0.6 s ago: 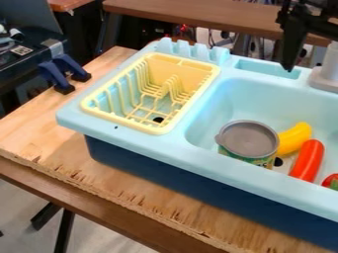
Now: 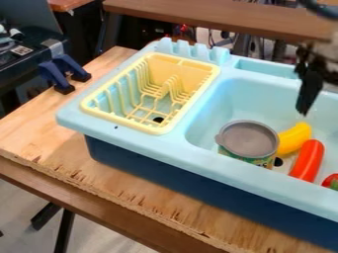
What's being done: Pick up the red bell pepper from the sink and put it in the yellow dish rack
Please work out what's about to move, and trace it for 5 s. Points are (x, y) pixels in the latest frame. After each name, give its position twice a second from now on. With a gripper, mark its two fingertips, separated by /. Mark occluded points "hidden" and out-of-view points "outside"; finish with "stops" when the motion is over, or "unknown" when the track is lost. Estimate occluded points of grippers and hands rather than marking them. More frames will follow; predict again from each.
red bell pepper: (336, 187) (336, 187) (336, 187) hidden hidden hidden (336, 189) (331, 169) (322, 136) (250, 89) (198, 63)
black robot gripper: (303, 116)/(336, 130) (318, 148)/(336, 164) (334, 181)/(336, 198) (333, 186)/(336, 202) (330, 195)/(336, 210) (325, 198)/(336, 213) (319, 199)/(336, 213) (312, 178)/(336, 190) (299, 143)/(336, 156) (226, 91)/(273, 104) (178, 65)/(213, 78)

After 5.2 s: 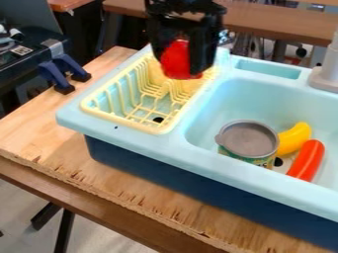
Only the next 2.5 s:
red bell pepper: (181, 60) (159, 78) (137, 95) (136, 110) (138, 116) (139, 121)
black robot gripper: (161, 62)/(195, 76) (141, 78)/(172, 92) (121, 94)/(148, 109) (119, 107)/(146, 123) (118, 106)/(149, 121) (118, 106)/(152, 119)

